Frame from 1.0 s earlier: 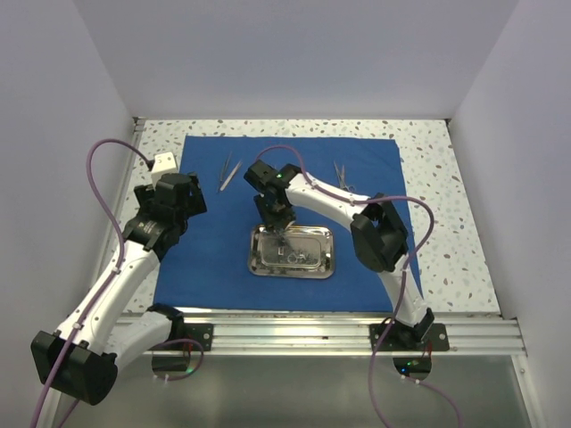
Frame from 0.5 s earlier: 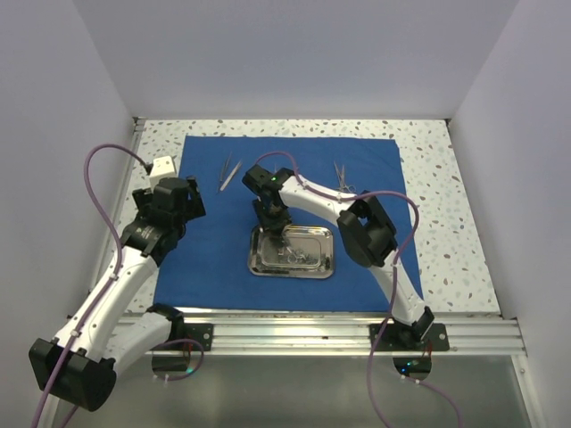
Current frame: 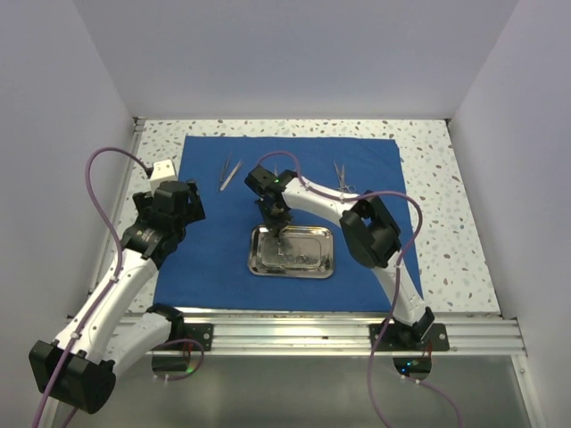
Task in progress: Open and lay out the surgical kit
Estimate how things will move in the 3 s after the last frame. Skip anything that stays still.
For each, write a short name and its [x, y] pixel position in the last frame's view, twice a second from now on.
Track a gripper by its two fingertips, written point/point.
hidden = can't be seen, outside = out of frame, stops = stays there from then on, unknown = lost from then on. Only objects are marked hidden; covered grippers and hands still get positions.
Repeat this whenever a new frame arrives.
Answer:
steel ring-handled scissors: [289, 250] [290, 247] [315, 205] [336, 183] stops
robot's left gripper: [158, 213]/[192, 204] [159, 213]/[193, 205] [161, 209]/[194, 201] [161, 197]/[195, 189] [165, 181]/[199, 172] [175, 173]/[208, 163] [180, 173]/[212, 163]
robot's right gripper: [276, 235]/[277, 234] [282, 229]/[283, 229] [315, 194]/[316, 194] [337, 159]/[339, 159] [324, 156]/[353, 155] [360, 173]/[395, 174] [393, 179]/[430, 185]

